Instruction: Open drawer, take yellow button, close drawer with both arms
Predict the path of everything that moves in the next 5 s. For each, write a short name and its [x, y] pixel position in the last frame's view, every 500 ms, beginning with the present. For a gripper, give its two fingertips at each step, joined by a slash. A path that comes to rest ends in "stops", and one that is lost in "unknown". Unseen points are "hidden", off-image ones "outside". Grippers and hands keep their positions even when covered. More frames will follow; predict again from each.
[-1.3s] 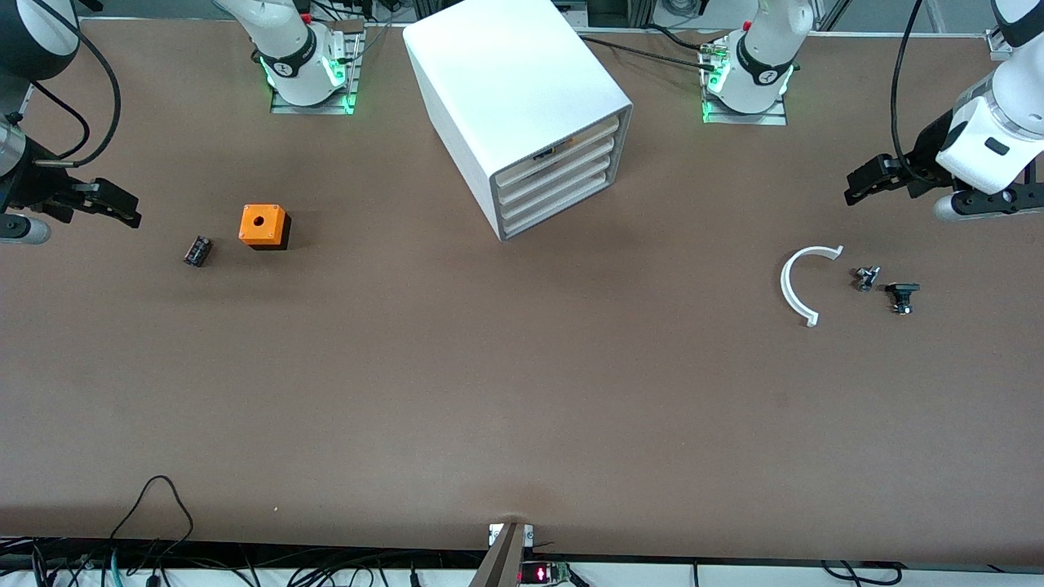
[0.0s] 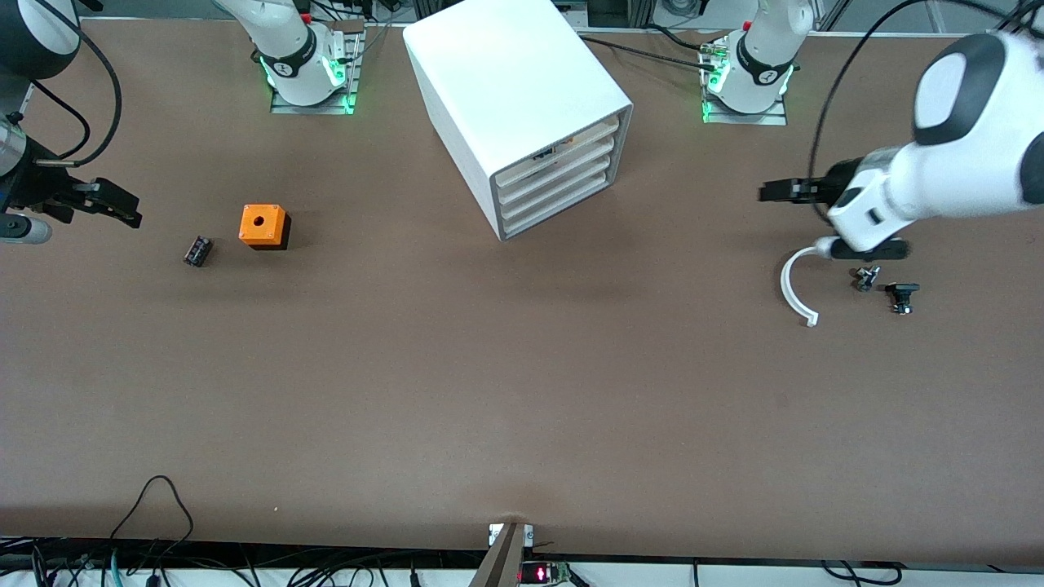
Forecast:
white drawer: [550, 143] [550, 143] [550, 143] [556, 149] [579, 171] [582, 179] stops
robot's left gripper: [763, 195]/[810, 196] [630, 166]/[663, 169] [577, 130]/[610, 140] [581, 136]/[596, 141] [635, 195]/[645, 198] [668, 229]/[696, 235] [829, 233]/[882, 242] [858, 217]/[918, 215] stops
robot's right gripper: [72, 217]/[135, 222] [91, 221]/[152, 224] [186, 268]/[243, 261] [298, 298]/[355, 278] [401, 299]/[449, 268] [488, 273]/[521, 229] [568, 244]/[576, 199] [573, 239]/[565, 195] [579, 237]/[567, 194] [587, 227]/[575, 189] [589, 213]/[582, 195]

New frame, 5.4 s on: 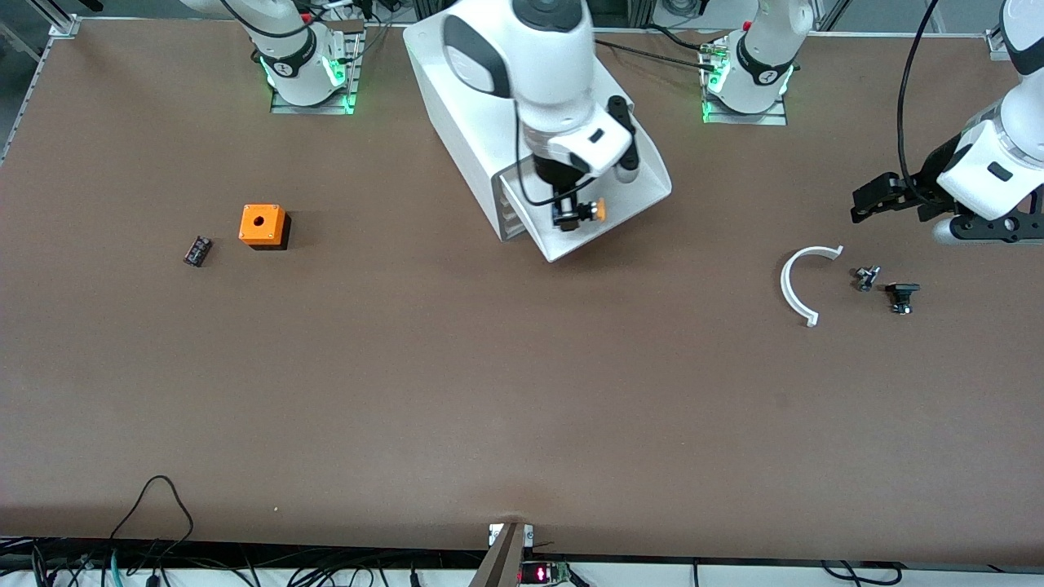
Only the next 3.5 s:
white drawer: [582, 179] [582, 179] [582, 179] [582, 179] [560, 156] [551, 145] stops
yellow button with black body: [581, 212] [414, 294] [285, 328] [225, 338] [245, 337] stops
robot's left gripper: [855, 217]/[915, 216] [816, 224]/[874, 226] [690, 261]/[739, 257] [634, 243]/[680, 235] [584, 205]/[628, 198] [558, 179]/[600, 168] [686, 252]/[734, 245] [842, 218]/[903, 221]
robot's right gripper: [565, 230]/[563, 210] [394, 300]/[409, 278] [262, 321]/[284, 311] [202, 327]/[223, 321] [243, 330]/[262, 325] [223, 325]/[261, 317] [178, 315]/[230, 309] [156, 270]/[216, 277]

